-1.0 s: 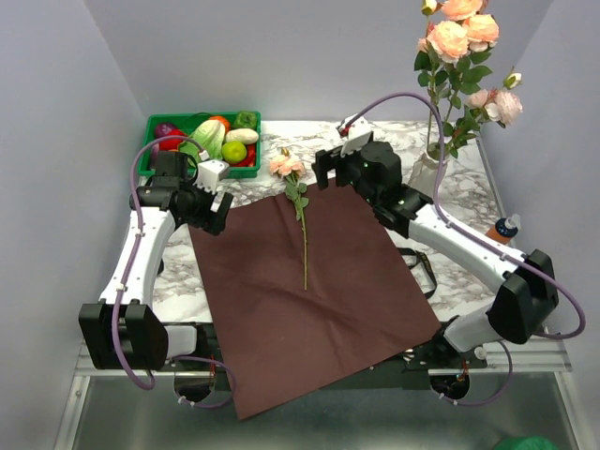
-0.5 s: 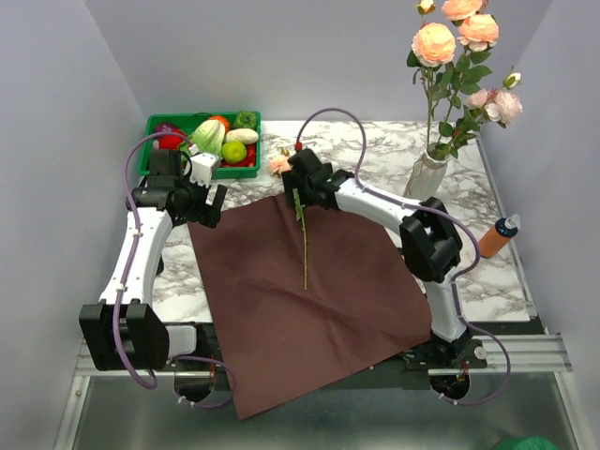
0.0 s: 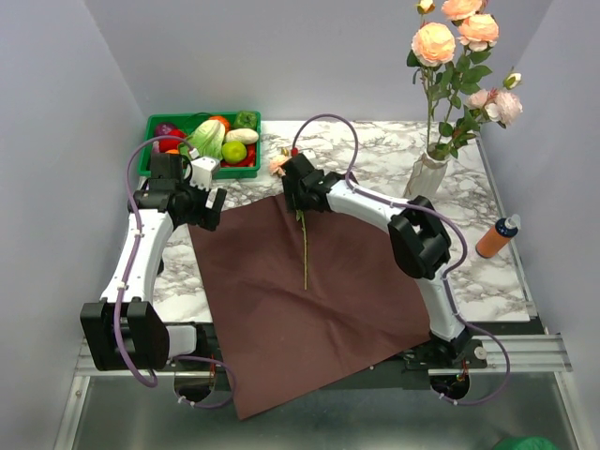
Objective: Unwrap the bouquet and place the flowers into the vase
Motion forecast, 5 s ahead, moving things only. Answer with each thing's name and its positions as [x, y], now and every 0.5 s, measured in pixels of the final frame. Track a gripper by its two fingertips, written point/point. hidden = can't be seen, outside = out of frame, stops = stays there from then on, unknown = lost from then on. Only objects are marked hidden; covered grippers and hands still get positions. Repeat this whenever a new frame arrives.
peach rose stem: [295, 204] [296, 204] [299, 191] [336, 127] [457, 70] [489, 60] [490, 60] [472, 78] [453, 110] [449, 125] [442, 133]
robot's right gripper: [292, 206]/[314, 202] [296, 212]/[307, 210] [301, 209]/[301, 209] [333, 137]/[333, 137] [447, 91]/[447, 91] [499, 69]/[499, 69] [487, 73]/[487, 73] [457, 81]/[491, 87] [459, 97]/[499, 107] [437, 117]/[475, 125] [436, 150]/[473, 155]

